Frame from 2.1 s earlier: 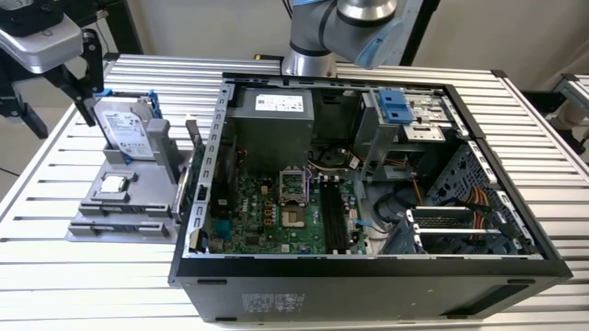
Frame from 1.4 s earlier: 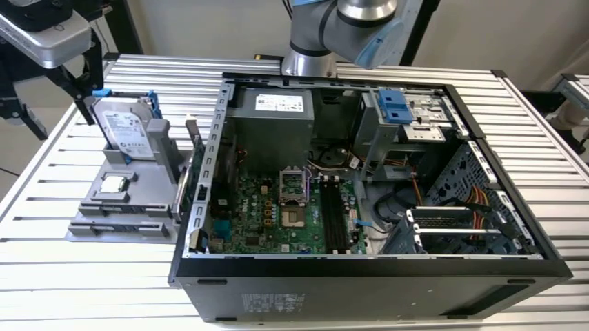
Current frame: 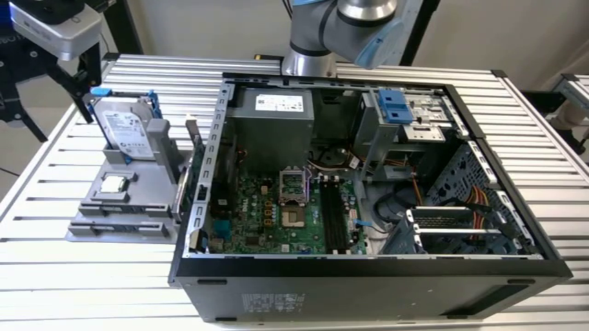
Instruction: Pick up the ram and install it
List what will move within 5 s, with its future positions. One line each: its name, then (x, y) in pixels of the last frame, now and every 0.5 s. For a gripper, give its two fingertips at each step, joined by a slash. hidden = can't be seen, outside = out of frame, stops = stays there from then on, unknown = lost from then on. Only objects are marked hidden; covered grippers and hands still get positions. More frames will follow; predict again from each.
gripper: (100, 103)/(17, 137) (98, 103)/(17, 138) (97, 102)/(18, 139) (96, 101)/(18, 140) (94, 101)/(19, 141) (92, 100)/(19, 143) (91, 99)/(20, 144) (89, 99)/(21, 145) (87, 99)/(22, 145) stops

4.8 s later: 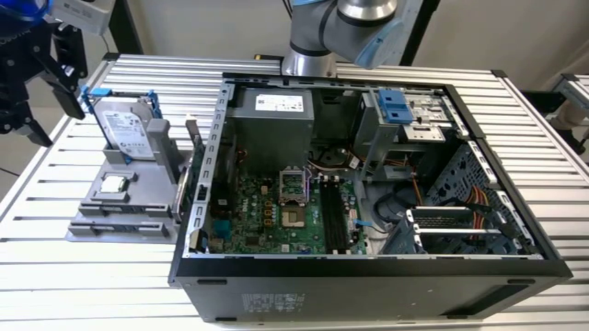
gripper: (84, 98)/(24, 147) (82, 98)/(25, 148) (80, 98)/(26, 148) (78, 98)/(28, 149) (76, 98)/(29, 150) (74, 98)/(31, 150) (71, 98)/(33, 151) (69, 98)/(35, 151) (69, 98)/(38, 152) (78, 100)/(48, 153) (76, 102)/(47, 155)

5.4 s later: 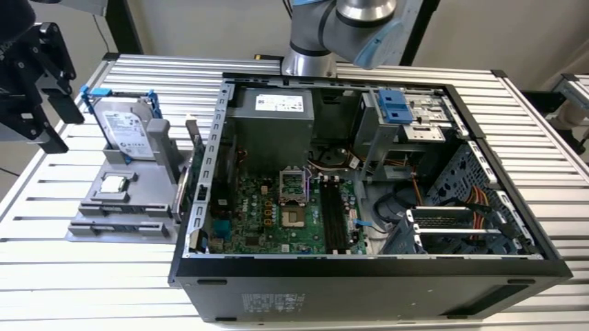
gripper: (76, 102)/(46, 155) (73, 109)/(42, 165) (68, 120)/(35, 179) (68, 121)/(35, 181) (69, 123)/(37, 183) (70, 126)/(38, 186) (72, 129)/(40, 188) (73, 132)/(41, 191) (74, 135)/(43, 194) (76, 138)/(45, 196) (77, 140)/(46, 198)

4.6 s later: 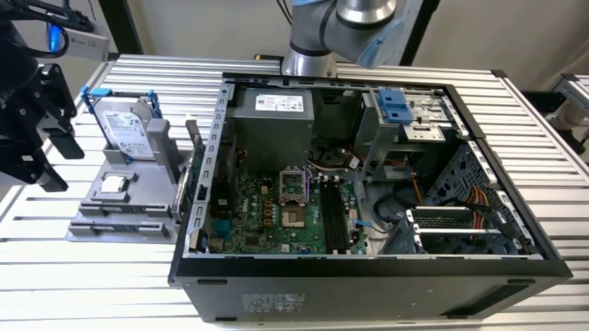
gripper: (76, 138)/(45, 197) (77, 141)/(47, 199) (78, 143)/(48, 201) (79, 146)/(49, 204) (80, 148)/(51, 206) (82, 150)/(52, 208) (83, 152)/(54, 209) (83, 153)/(55, 211) (84, 155)/(56, 212) stops

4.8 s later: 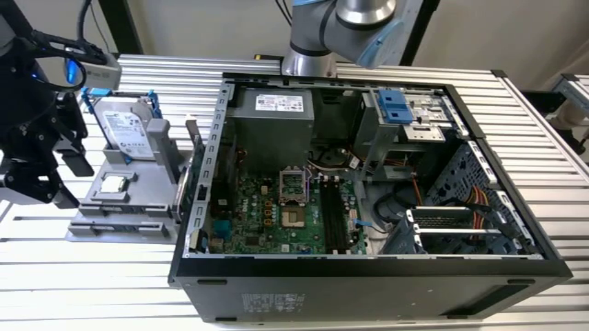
gripper: (86, 157)/(58, 214) (88, 160)/(60, 217) (90, 163)/(63, 219) (91, 165)/(66, 222) (93, 166)/(68, 222) (96, 165)/(72, 219) (99, 163)/(76, 216) (102, 160)/(79, 212) stops

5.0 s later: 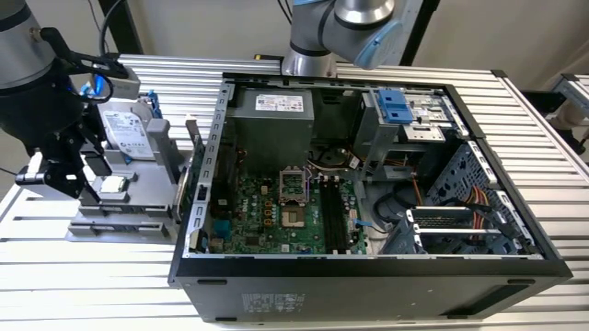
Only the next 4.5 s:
gripper: (104, 159)/(82, 209) (105, 158)/(84, 208) (107, 156)/(86, 205) (108, 155)/(87, 204) (109, 155)/(89, 203) stops

